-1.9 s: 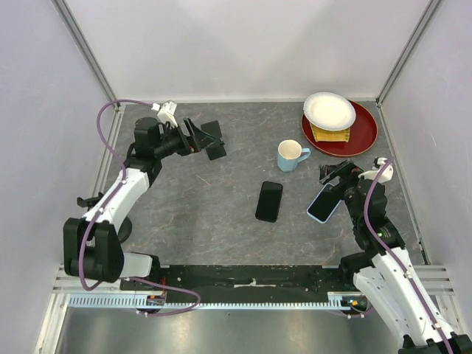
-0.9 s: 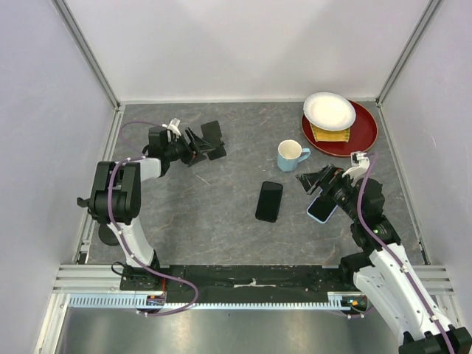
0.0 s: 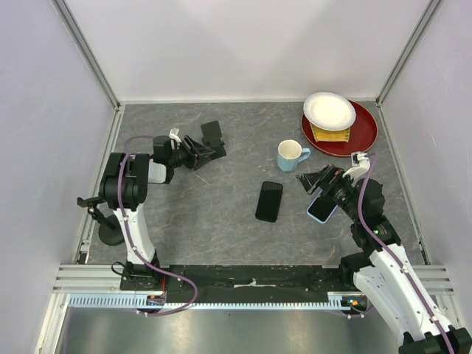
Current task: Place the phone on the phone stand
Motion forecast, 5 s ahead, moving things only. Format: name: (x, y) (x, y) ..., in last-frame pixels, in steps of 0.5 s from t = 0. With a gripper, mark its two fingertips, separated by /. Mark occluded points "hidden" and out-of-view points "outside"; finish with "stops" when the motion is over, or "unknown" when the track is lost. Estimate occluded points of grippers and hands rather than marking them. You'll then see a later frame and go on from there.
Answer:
black folding phone stand: (214, 140) (214, 140) (214, 140) (220, 151) (227, 167) (222, 166) stops
robot's left gripper: (211, 158)/(214, 151) (213, 153)/(215, 146) (213, 147)/(214, 144) (222, 160)/(222, 158) (226, 176)/(227, 175) (217, 180)/(218, 175) (196, 161)/(198, 155) (181, 157)/(184, 152) stops
robot's right gripper: (298, 175)/(315, 178) (299, 175)/(315, 179) (295, 174)/(310, 179) (283, 180)/(300, 185) (270, 191)/(291, 192) (238, 191)/(263, 188) (209, 172)/(233, 164) (209, 166)/(232, 159) (210, 163)/(232, 157) (211, 161)/(234, 154) (214, 156)/(231, 150)

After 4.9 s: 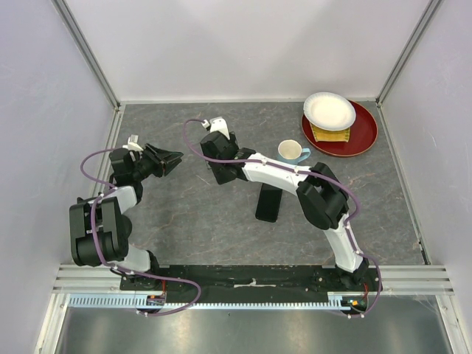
black folding phone stand: (221, 164) (227, 153) (246, 120) (251, 115) stops
robot's left gripper: (180, 158)/(181, 154) (182, 160)/(182, 156) (187, 162)/(188, 158) (194, 163)/(194, 158) (194, 162)/(195, 157) (194, 162)/(195, 157) (193, 160)/(194, 155) (203, 139)/(207, 135) (210, 123)/(217, 121) (210, 130)/(215, 128) (206, 129)/(211, 126)
robot's right gripper: (214, 156)/(231, 151) (220, 143)/(238, 141) (246, 105)/(263, 105) (244, 105)/(261, 104) (245, 107)/(262, 107) (246, 109)/(268, 108) (246, 193)/(270, 188) (270, 198)/(294, 202) (305, 186)/(327, 198) (324, 190)/(344, 205) (319, 194)/(339, 208)

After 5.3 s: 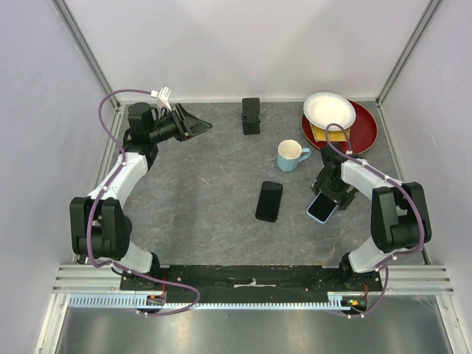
phone in light blue case: (324, 204) (324, 204) (324, 203) (324, 203) (325, 201) (328, 193) (322, 168) (293, 127) (261, 101) (251, 99) (250, 98)
robot's right gripper: (320, 195)/(340, 209) (321, 195)/(341, 208) (319, 193)/(339, 206) (321, 194)/(337, 205) (323, 194)/(339, 207) (328, 182)/(345, 194) (317, 165)/(335, 170) (291, 108)/(310, 111) (254, 98)/(272, 98) (240, 90)/(259, 88) (244, 98)/(262, 96)

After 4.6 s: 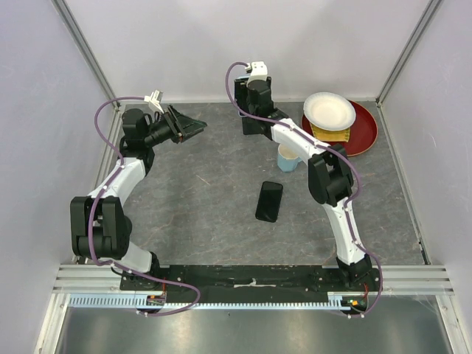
robot's left gripper: (203, 128)/(206, 124) (203, 128)/(206, 124) (203, 128)/(206, 124) (203, 127)/(205, 123) (202, 127)/(205, 124) (202, 128)/(205, 124) (202, 127)/(204, 124) (201, 127)/(204, 123) (195, 128)/(198, 124) (192, 127)/(197, 125) (139, 157)/(150, 148)
robot's right gripper: (241, 92)/(259, 90) (243, 97)/(262, 95) (243, 97)/(261, 95) (244, 98)/(262, 96) (244, 98)/(262, 97) (242, 98)/(263, 96) (242, 107)/(264, 103) (226, 176)/(248, 167) (201, 188)/(221, 178) (208, 185)/(226, 175) (209, 174)/(225, 163)

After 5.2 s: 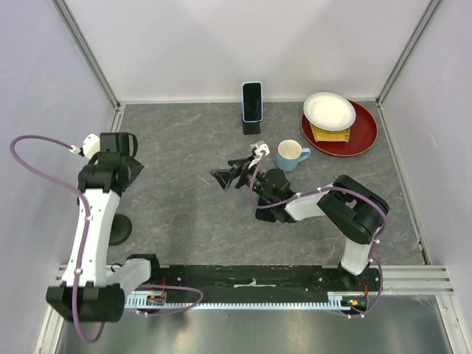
black round-base clamp stand: (105, 219) (105, 219) (105, 219) (105, 219) (106, 217) (117, 207) (128, 196) (144, 192) (166, 198) stops
robot's left gripper: (124, 180)/(133, 169) (79, 200)/(81, 173) (81, 206)/(80, 186) (89, 213)/(89, 201) (89, 213)/(89, 203) (89, 211)/(90, 202) (113, 180)/(117, 176) (154, 175)/(154, 175) (152, 173)/(153, 173) (157, 193)/(163, 183) (164, 206)/(169, 194)

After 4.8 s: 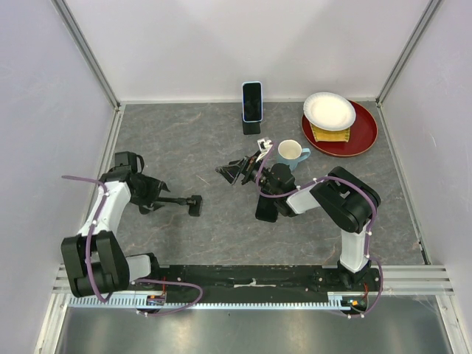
black round-base clamp stand: (169, 199) (170, 197) (174, 194) (179, 191) (182, 192) (184, 192) (185, 194) (186, 195) (192, 202) (200, 193) (206, 190)
robot's left gripper: (163, 204)/(167, 192) (166, 201)/(168, 196) (170, 196)/(170, 196) (177, 192)/(177, 192) (182, 191)/(182, 191) (183, 193)/(183, 193) (185, 194)/(185, 194) (188, 195)/(188, 195) (178, 186)/(191, 177) (166, 176)/(182, 171) (169, 171)/(183, 165)
robot's right gripper: (217, 168)/(229, 162) (217, 168)/(229, 162) (212, 178)/(224, 166) (215, 212)/(219, 193) (207, 224)/(210, 200) (201, 226)/(202, 202) (200, 231)/(199, 211) (198, 227)/(197, 218) (198, 231)/(198, 221) (190, 212)/(193, 208) (201, 180)/(204, 184)

